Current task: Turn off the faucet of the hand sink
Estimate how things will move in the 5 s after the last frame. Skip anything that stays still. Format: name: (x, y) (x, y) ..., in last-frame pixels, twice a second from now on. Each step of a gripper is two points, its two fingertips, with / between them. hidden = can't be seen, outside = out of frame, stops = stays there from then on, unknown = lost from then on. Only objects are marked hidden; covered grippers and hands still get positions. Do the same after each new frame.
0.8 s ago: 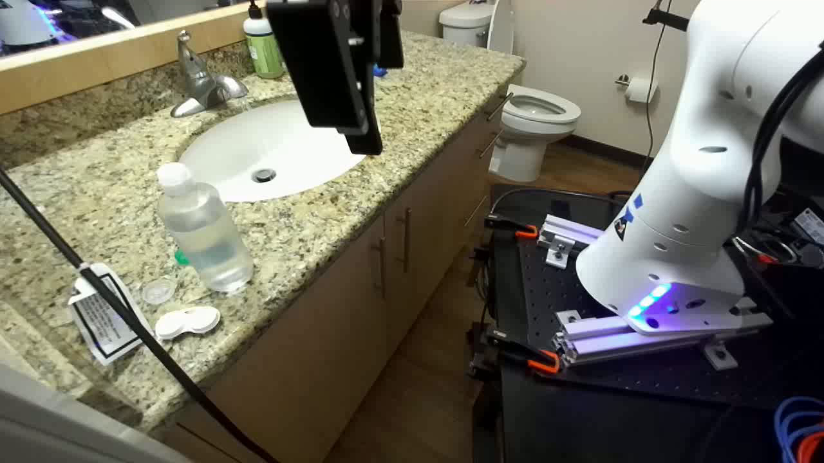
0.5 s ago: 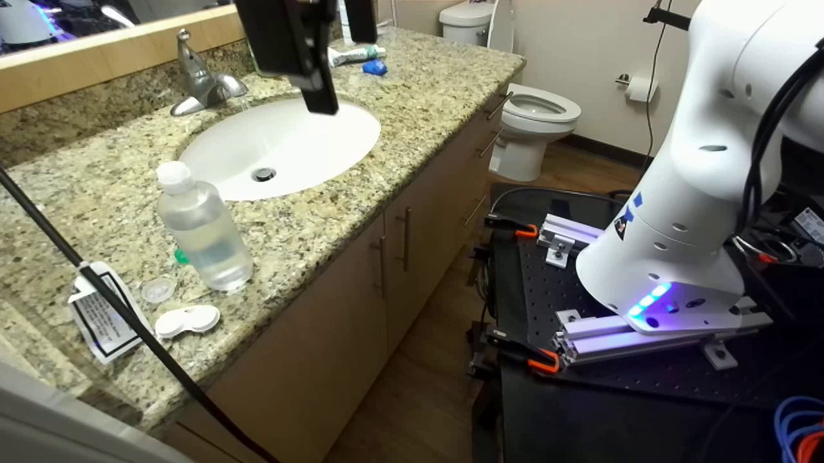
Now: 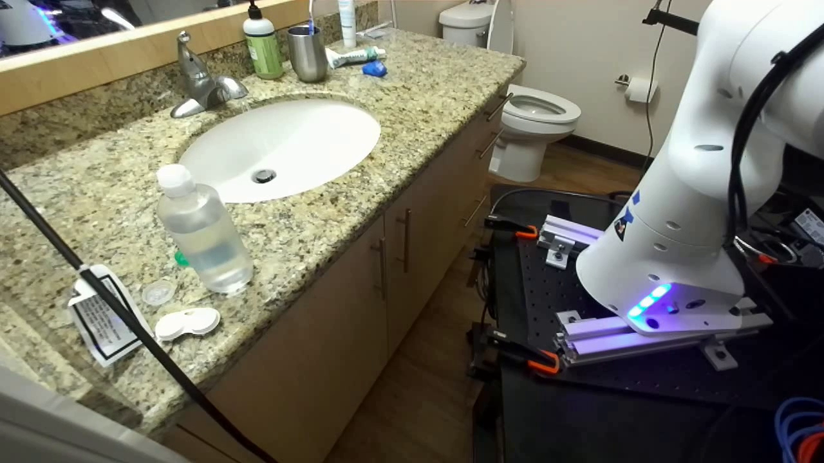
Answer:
black two-finger gripper: outside outside outside outside outside outside (197, 29)/(250, 12) (199, 34)/(251, 16) (207, 45)/(258, 27) (216, 55)/(264, 37) (229, 60)/(273, 39)

